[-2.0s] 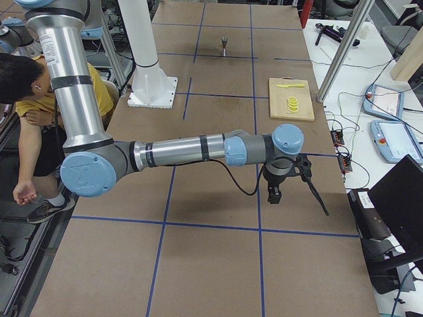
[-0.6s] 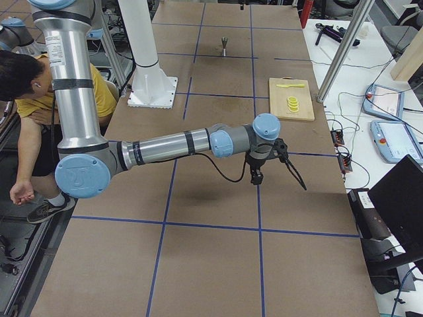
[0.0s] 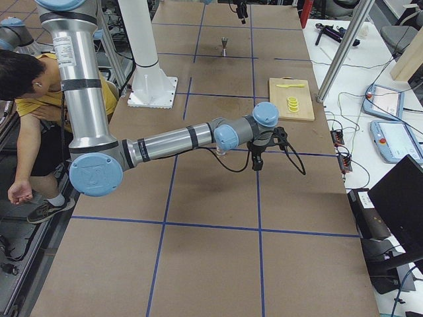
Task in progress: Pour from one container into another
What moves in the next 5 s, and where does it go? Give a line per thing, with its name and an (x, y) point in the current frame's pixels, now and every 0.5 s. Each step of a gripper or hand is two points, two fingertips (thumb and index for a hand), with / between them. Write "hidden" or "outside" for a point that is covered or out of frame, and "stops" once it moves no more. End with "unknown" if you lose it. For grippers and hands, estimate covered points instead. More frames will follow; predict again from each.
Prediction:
robot's left gripper: (246, 22)/(243, 27) (239, 28)/(239, 34) (230, 31)/(231, 36) (222, 33)/(222, 38) (216, 40)/(216, 46) (215, 43)/(215, 50) (215, 46)/(215, 53) (220, 45)/(220, 52) (224, 46)/(225, 53) stops
robot's right gripper: (251, 149)/(255, 168) (253, 146)/(257, 164) (256, 144)/(261, 162) (258, 140)/(263, 159) stops

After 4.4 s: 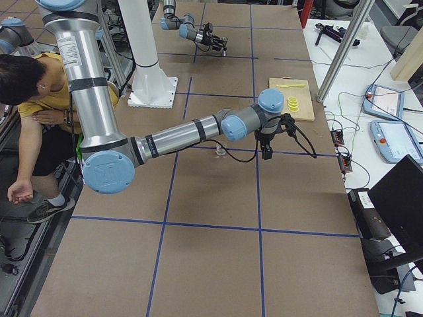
robot's right gripper: (259, 139)/(264, 157) (259, 139)/(264, 157) (259, 139)/(264, 157) (261, 134)/(266, 152) (251, 116)/(254, 133) (229, 121)/(231, 137) (220, 131)/(221, 146) (215, 132)/(214, 146) (217, 135)/(215, 148) (218, 138)/(216, 151) (223, 142)/(220, 154)

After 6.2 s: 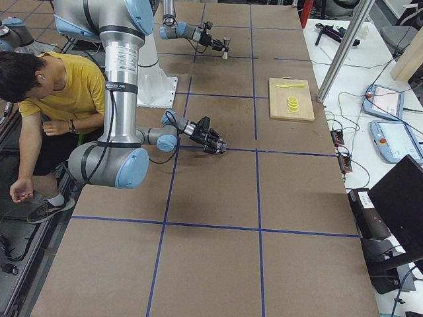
steel jigger: (226, 48) (225, 52) (228, 58) (234, 67) (234, 72) (234, 75) stops
small clear glass cup: (221, 147) (232, 122) (236, 99) (237, 86) (236, 78) (236, 71) (237, 66) stops
hand (as seen in image) on the left: (13, 199)/(19, 202) (81, 131)/(81, 137) (82, 107)/(85, 112) (83, 111)/(86, 116) (84, 112)/(87, 118) (85, 113)/(87, 118) (85, 113)/(88, 119) stops
hand (as seen in image) on the right: (46, 122)/(44, 128) (81, 188)/(77, 197) outside outside outside outside outside outside outside outside outside
robot's left gripper: (228, 53)/(228, 54) (228, 56)/(228, 57) (230, 63)/(229, 65) (237, 71)/(235, 73) (239, 76)/(237, 78) (236, 82)/(235, 83) stops
robot's right gripper: (225, 145)/(224, 152) (235, 123)/(235, 130) (239, 99)/(241, 104) (239, 86)/(241, 91) (237, 81)/(239, 86) (236, 74)/(239, 77) (239, 69)/(242, 71) (240, 67)/(243, 69) (238, 69)/(242, 70) stops

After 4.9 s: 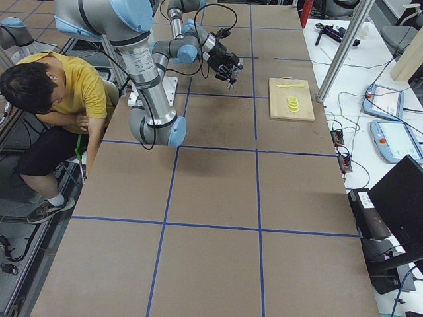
steel jigger: (233, 78) (233, 78) (233, 78) (233, 78) (233, 78) (233, 78) (233, 78) (234, 77) (236, 74) (239, 72) (240, 60)
robot's left gripper: (235, 84)/(233, 86) (235, 84)/(233, 86) (235, 84)/(233, 86) (235, 84)/(233, 85) (236, 84)/(233, 85) (236, 84)/(233, 85) (236, 84)/(233, 85) (236, 84)/(233, 85) (236, 83)/(234, 85) (241, 78)/(239, 79) (242, 65)/(240, 66)
robot's right gripper: (238, 70)/(242, 69) (238, 69)/(243, 67) (239, 70)/(244, 67) (240, 70)/(245, 66) (240, 70)/(246, 65) (240, 70)/(246, 64) (240, 68)/(246, 63) (240, 67)/(246, 62) (240, 66)/(246, 61) (240, 65)/(245, 64) (242, 70)/(244, 74)

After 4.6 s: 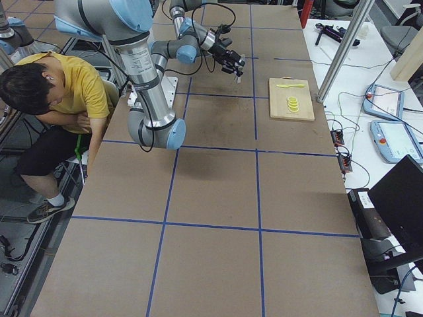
steel jigger: (239, 71) (240, 58) (240, 43) (235, 34) (230, 36) (228, 39) (225, 41) stops
small clear glass cup: (240, 60) (241, 73) (240, 89) (237, 102) (236, 104) (236, 104) (236, 104) (236, 104) (233, 105) (228, 105) (224, 114)
hand (as seen in image) on the left: (88, 114)/(91, 121) (87, 116)/(91, 121) (88, 116)/(92, 121) (88, 116)/(92, 121) (88, 117)/(92, 123) (89, 118)/(92, 127) (90, 119)/(91, 130) (89, 118)/(90, 128) (89, 117)/(91, 124) (89, 117)/(94, 123) (89, 116)/(94, 121)
robot's left gripper: (242, 76)/(240, 78) (242, 62)/(240, 64) (244, 47)/(243, 49) (237, 38)/(237, 39) (232, 42)/(231, 43) (227, 46)/(227, 47) (226, 46)/(226, 48) (226, 47)/(225, 48) (225, 46)/(223, 50) (220, 44)/(216, 49) (211, 41)/(206, 46)
robot's right gripper: (240, 65)/(244, 65) (243, 73)/(244, 77) (243, 89)/(242, 96) (241, 103)/(239, 110) (241, 106)/(238, 112) (241, 106)/(238, 113) (240, 106)/(238, 113) (240, 106)/(238, 113) (240, 106)/(237, 112) (233, 106)/(229, 113) (226, 112)/(222, 119)

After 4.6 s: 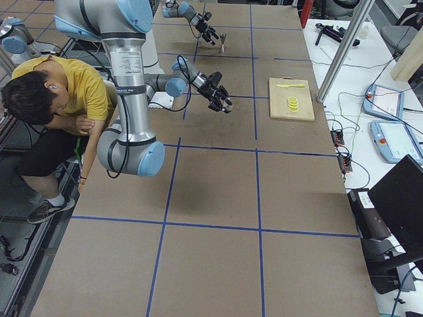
small clear glass cup: (227, 105) (223, 116) (220, 127) (216, 137) (213, 141) stops
robot's left gripper: (218, 43)/(214, 48) (210, 40)/(206, 45) (212, 33)/(206, 38) (220, 25)/(213, 31) (221, 27)/(214, 32) (222, 27)/(215, 32) (222, 26)/(215, 31) (223, 25)/(216, 31) (223, 26)/(216, 31) (223, 26)/(216, 31) (228, 18)/(221, 24)
robot's right gripper: (232, 106)/(228, 113) (224, 114)/(221, 121) (221, 126)/(217, 133) (221, 139)/(217, 146) (217, 144)/(213, 150) (216, 144)/(213, 151) (216, 140)/(211, 151) (208, 129)/(203, 142) (197, 131)/(194, 142) (201, 132)/(202, 142) (216, 147)/(222, 159)

